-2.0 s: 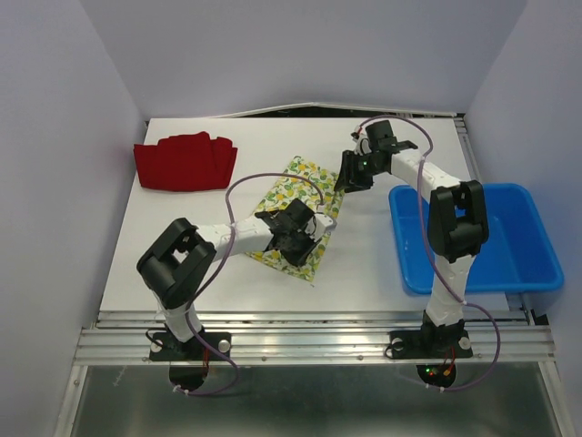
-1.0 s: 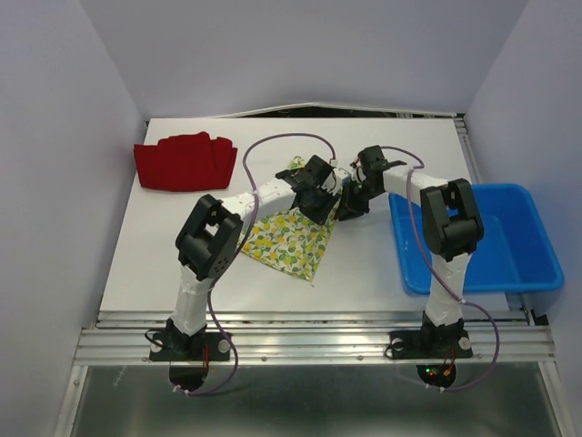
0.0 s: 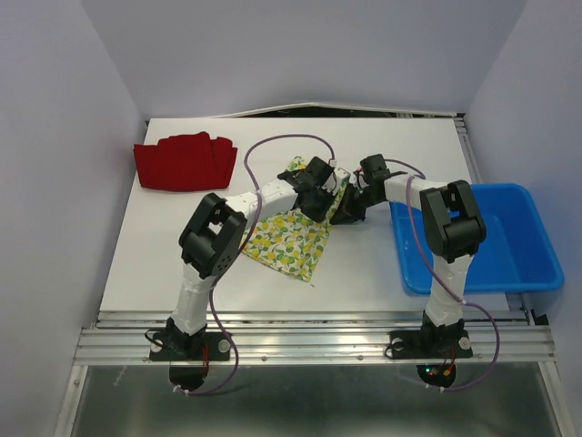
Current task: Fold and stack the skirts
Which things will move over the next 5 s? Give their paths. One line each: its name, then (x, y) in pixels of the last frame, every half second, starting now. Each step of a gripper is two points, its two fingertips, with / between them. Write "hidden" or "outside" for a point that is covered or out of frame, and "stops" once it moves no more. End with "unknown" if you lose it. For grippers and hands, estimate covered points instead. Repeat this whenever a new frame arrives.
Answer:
lemon-print skirt: (293, 221) (293, 221) (293, 221) (293, 223) (292, 223) (292, 223) (291, 222) (291, 222) (292, 225) (298, 211) (301, 198)
robot's left gripper: (321, 219)/(323, 221) (319, 219)/(323, 222) (321, 223)/(321, 223) (326, 226)/(326, 226) (330, 223)/(330, 223) (328, 222)/(328, 222) (323, 207)/(331, 212) (259, 222)/(265, 228) (228, 254)/(233, 259) (251, 189)/(256, 192) (240, 167)/(248, 170)
robot's right gripper: (333, 223)/(334, 224) (332, 223)/(333, 224) (332, 223)/(333, 224) (331, 224)/(332, 224) (331, 225)/(331, 225) (330, 225)/(332, 226) (333, 215)/(345, 218) (321, 158)/(342, 151) (323, 190)/(336, 186) (338, 234)/(354, 232) (336, 242)/(347, 230)

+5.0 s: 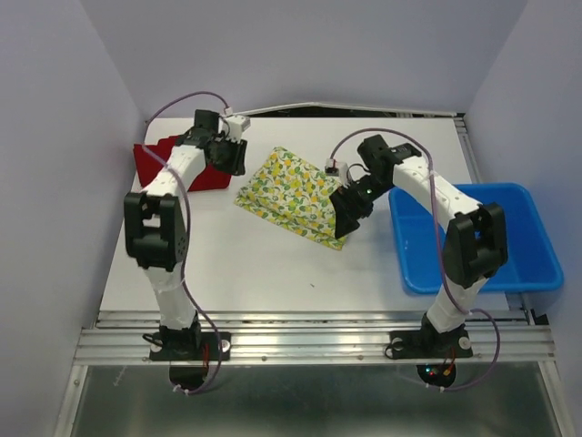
lemon-print skirt: (301, 198) (301, 198) (308, 200) (299, 207) (296, 206) (292, 206) (293, 208) (293, 208) (292, 208) (292, 216) (292, 239)
robot's left gripper: (237, 171)/(245, 173) (240, 216)/(241, 216) (256, 205)/(256, 205) (254, 189)/(256, 190) (291, 184)/(291, 184) (262, 200)/(262, 200) (250, 192)/(260, 197) (287, 248)/(290, 266) (297, 245)/(298, 251) (300, 260)/(300, 260) (296, 289)/(296, 289)
robot's right gripper: (335, 237)/(345, 225) (331, 161)/(342, 157) (340, 195)/(350, 192) (326, 222)/(335, 218) (321, 205)/(329, 202) (311, 209)/(318, 207) (302, 223)/(307, 226) (302, 222)/(307, 225) (303, 223)/(307, 225) (301, 222)/(309, 225) (289, 178)/(300, 176)

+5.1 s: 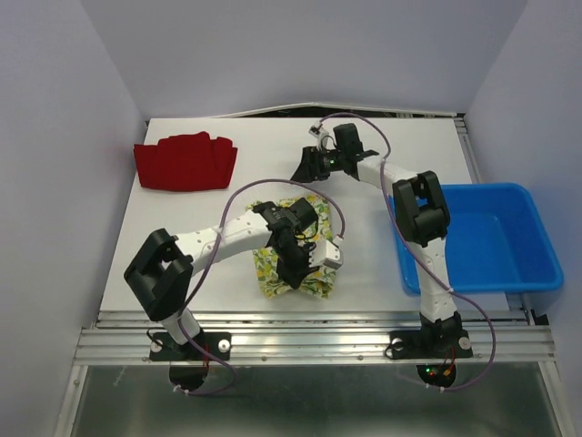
lemon-print skirt: (292, 244) (294, 240) (293, 236) (290, 235) (288, 237) (288, 237) (290, 234) (295, 229) (300, 225) stops
robot's left gripper: (298, 287)/(298, 287) (296, 237)/(296, 237) (292, 214)/(292, 214) (288, 215)/(289, 218) (286, 198)/(290, 208) (264, 189)/(273, 196) (272, 224)/(276, 225) (270, 202)/(277, 204) (199, 160)/(224, 159) (191, 185)/(217, 179) (203, 215)/(226, 207)
robot's right gripper: (289, 182)/(299, 180) (288, 210)/(292, 208) (289, 220)/(292, 218) (289, 219)/(294, 216) (289, 200)/(300, 194) (312, 169)/(323, 166) (302, 227)/(309, 225) (315, 215)/(326, 214) (272, 193)/(287, 185) (260, 206)/(273, 199) (264, 207)/(270, 204)

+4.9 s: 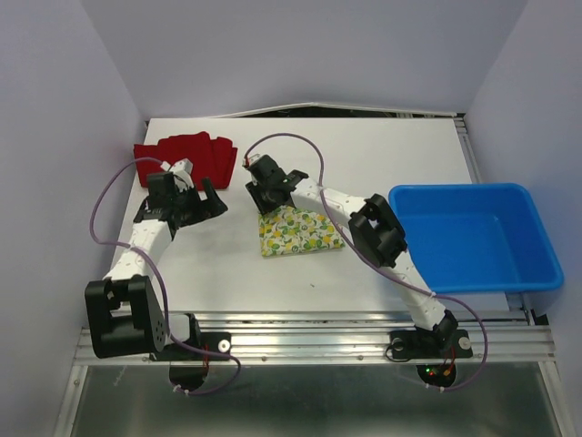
lemon-print skirt: (300, 226) (299, 226) (296, 225) (295, 222) (290, 215) (271, 190) (236, 157) (198, 146) (191, 154) (185, 159) (182, 157)
robot's left gripper: (203, 215)/(226, 207) (224, 222)/(244, 215) (246, 229)/(263, 222) (265, 226)/(277, 219) (274, 217)/(279, 214) (262, 197)/(262, 197) (223, 152)/(223, 152) (181, 140)/(181, 140) (178, 157)/(178, 157) (170, 163)/(170, 163) (150, 155)/(170, 157)
robot's right gripper: (262, 208)/(270, 203) (266, 206)/(266, 206) (261, 201)/(261, 201) (263, 197)/(263, 197) (264, 190)/(264, 190) (284, 165)/(310, 156) (320, 147)/(349, 140) (318, 151)/(346, 143) (317, 155)/(345, 146) (318, 163)/(345, 154) (319, 165)/(346, 155)

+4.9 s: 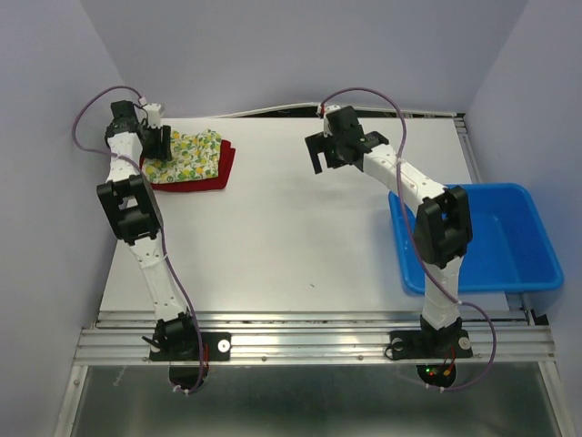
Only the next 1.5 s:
robot's left gripper: (154, 156)/(171, 157) (116, 122)/(145, 126) (176, 120)/(205, 130) (242, 171)/(267, 183)
robot's right gripper: (319, 165)/(345, 155) (326, 170)/(353, 160) (363, 167)/(391, 163) (355, 191)/(380, 185)

